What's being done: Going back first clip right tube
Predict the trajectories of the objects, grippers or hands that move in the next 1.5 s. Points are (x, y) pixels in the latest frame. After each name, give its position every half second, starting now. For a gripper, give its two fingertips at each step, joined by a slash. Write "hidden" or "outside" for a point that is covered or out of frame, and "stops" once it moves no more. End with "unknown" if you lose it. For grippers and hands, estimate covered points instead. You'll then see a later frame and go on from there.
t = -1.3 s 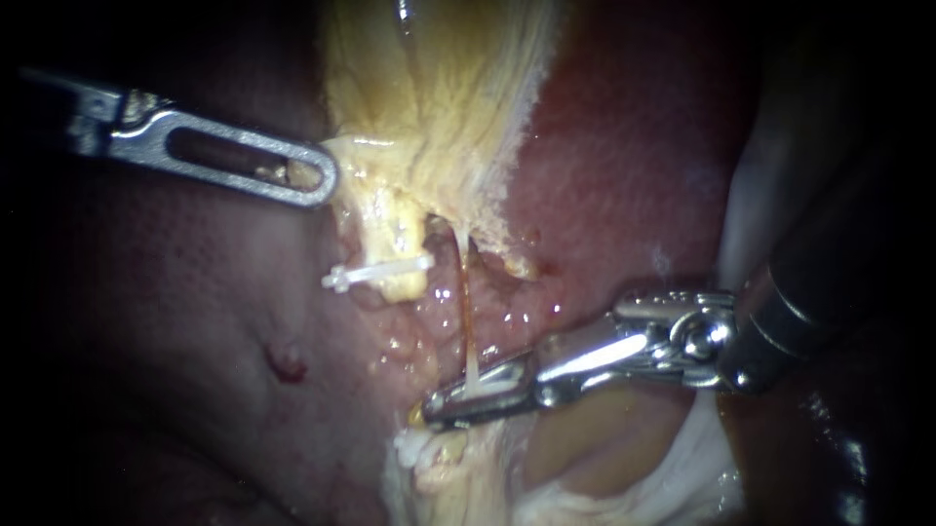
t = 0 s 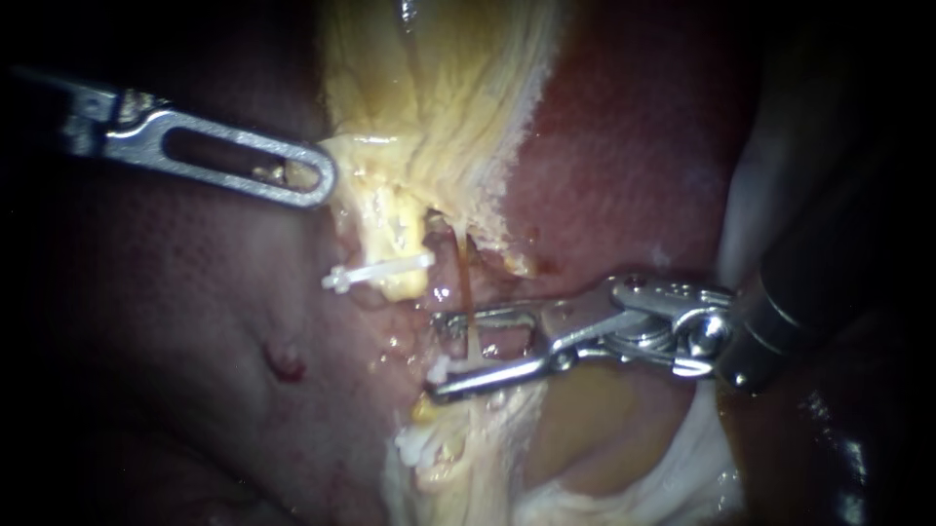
left gripper: (335, 177)/(328, 183) (333, 180)/(326, 185) (349, 193)/(341, 197) (369, 212)/(360, 215)
right gripper: (437, 323)/(430, 392) (499, 279)/(496, 365) (544, 254)/(553, 345) (554, 256)/(565, 346)

